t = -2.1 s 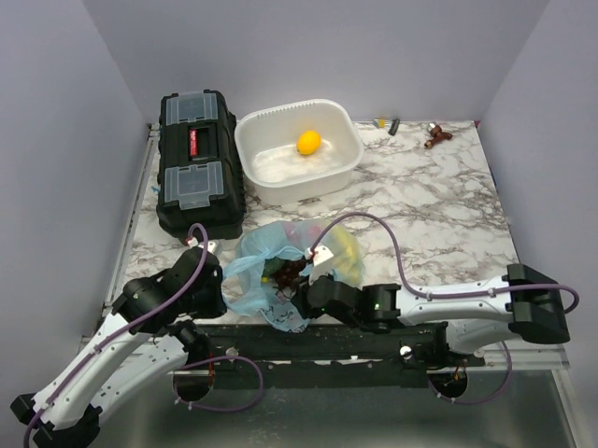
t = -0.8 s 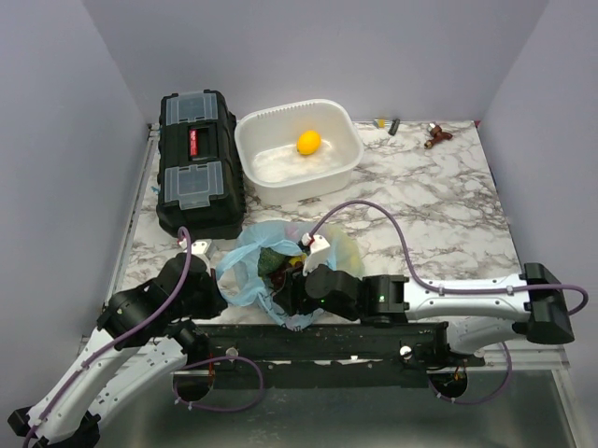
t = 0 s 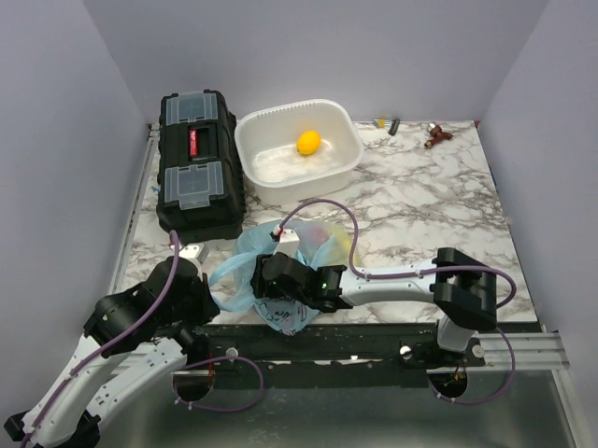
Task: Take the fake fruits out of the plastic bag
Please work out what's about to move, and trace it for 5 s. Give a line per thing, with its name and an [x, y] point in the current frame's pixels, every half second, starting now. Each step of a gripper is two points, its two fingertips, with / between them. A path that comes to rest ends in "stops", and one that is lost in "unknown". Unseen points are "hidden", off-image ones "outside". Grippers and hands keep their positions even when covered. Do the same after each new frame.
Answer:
yellow banana: hidden hidden hidden hidden [267, 264] [271, 264] [264, 257] [251, 191] [291, 138] [258, 158] [278, 162]
green netted melon: hidden [268, 265] [267, 266] hidden hidden [295, 264] [294, 277] stops
dark red grape bunch: hidden hidden hidden hidden hidden [283, 280] [281, 273] [278, 268] stops
robot's right gripper: [250, 283]/[264, 280] [253, 281]/[267, 281] [254, 283]/[273, 281] [248, 281]/[255, 279] [260, 272]/[260, 272] [284, 284]/[284, 284] [276, 279]/[276, 279] [264, 210]/[264, 210] [289, 149]/[289, 149] [249, 158]/[266, 151] [261, 204]/[283, 190]

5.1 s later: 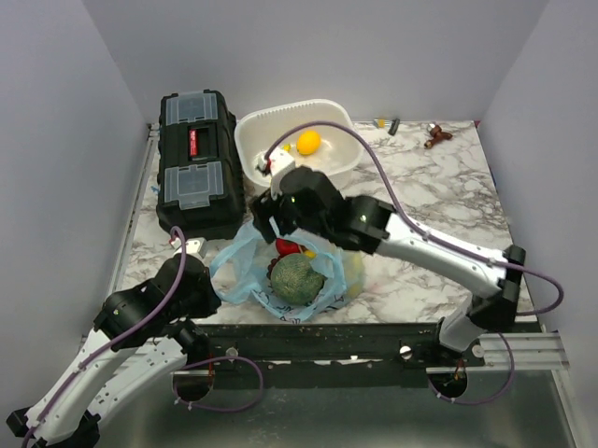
light blue plastic bag: [290, 269] [290, 269] [296, 270] [302, 271] [293, 270] stops
green netted melon: [297, 278] [297, 280] hidden [312, 283] [286, 293] [288, 295] [288, 295] [286, 294] [286, 295] [288, 294] [292, 286]
robot's left gripper: [220, 301]/[220, 301] [220, 301]/[221, 301] [220, 301]/[221, 301] [234, 306]/[234, 306] [240, 310]/[241, 310] [233, 303]/[234, 304] stops
robot's right gripper: [255, 223]/[279, 204] [264, 292]/[289, 266] [298, 272]/[330, 255] [316, 273]/[348, 270] [269, 298]/[295, 283] [279, 278]/[304, 272] [277, 256]/[298, 256] [274, 249]/[291, 250] [277, 245]/[287, 245] [287, 245]/[287, 245] [286, 243]/[286, 243]

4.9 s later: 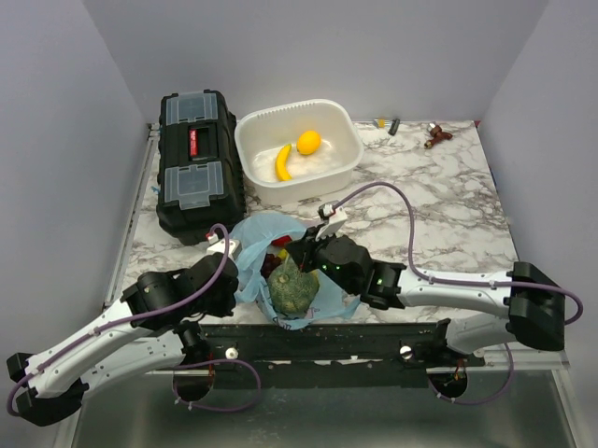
green netted melon: [292, 288] [290, 278] [305, 221] [328, 161] [329, 150] [321, 158] stops
robot's right gripper: [286, 244]/[287, 244] [285, 228]/[285, 228] [314, 165]/[315, 165] [346, 105]/[347, 105] [340, 107]/[341, 107] [336, 127]/[341, 127] [347, 138]/[368, 140] [328, 249]/[347, 242] [293, 258]/[309, 248] [269, 283]/[279, 277] [270, 277]/[287, 272]

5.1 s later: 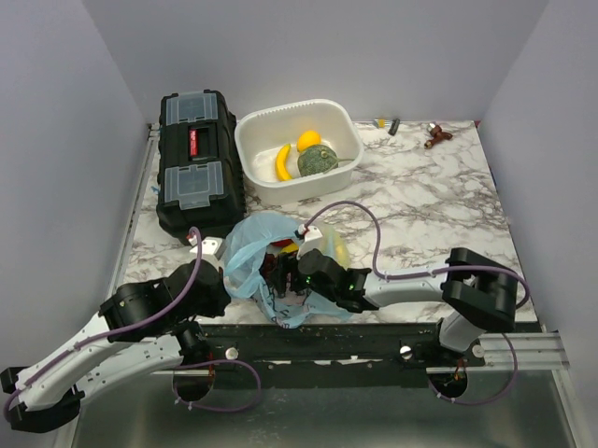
dark red grape bunch: [270, 265] [264, 261] hidden [270, 251] [274, 255] [276, 264] [277, 253] [273, 221] [266, 159] [273, 121] [269, 125]
robot's right gripper: [268, 276]/[288, 269] [248, 269]/[274, 254] [251, 267]/[272, 255] [267, 263]/[277, 257] [283, 263]/[292, 258] [287, 273]/[295, 268] [290, 262]/[297, 256] [286, 231]/[294, 225] [275, 169]/[284, 166] [281, 104]/[291, 104] [271, 136]/[279, 135]

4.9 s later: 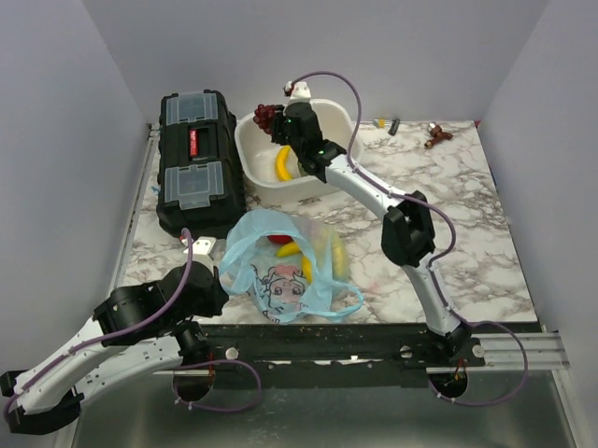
light blue plastic bag: [290, 267] [290, 267] [290, 267] [290, 267] [290, 267] [290, 267] [289, 267] [289, 267] [294, 271] [300, 275] [304, 277]
dark red grape bunch: [270, 119] [263, 147] [262, 147] [263, 153] [265, 158] stops
robot's right gripper: [272, 126]/[280, 125] [265, 154]/[272, 152] [264, 156]/[271, 154] [258, 160]/[280, 152] [282, 152]/[308, 145] [329, 213]/[357, 209] [323, 228]/[348, 218] [277, 295]/[294, 272] [314, 297]/[324, 290] [313, 289]/[328, 282] [297, 282]/[320, 267]

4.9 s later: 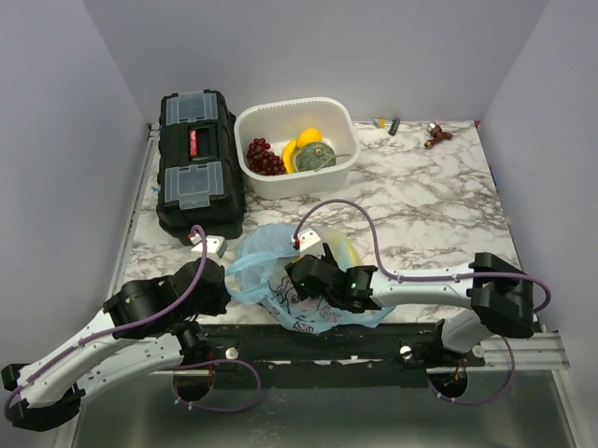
oblong yellow-orange fruit: [300, 271] [298, 273] hidden hidden hidden [302, 239] [300, 178] [286, 138] [271, 141] [263, 162] [263, 170]
robot's right gripper: [297, 280]/[318, 268] [303, 287]/[324, 265] [308, 286]/[324, 264] [304, 280]/[315, 264] [291, 273]/[306, 258] [290, 252]/[307, 239] [288, 174]/[309, 166] [267, 129]/[287, 125] [250, 134]/[267, 131] [247, 149]/[266, 145] [249, 147]/[276, 140]

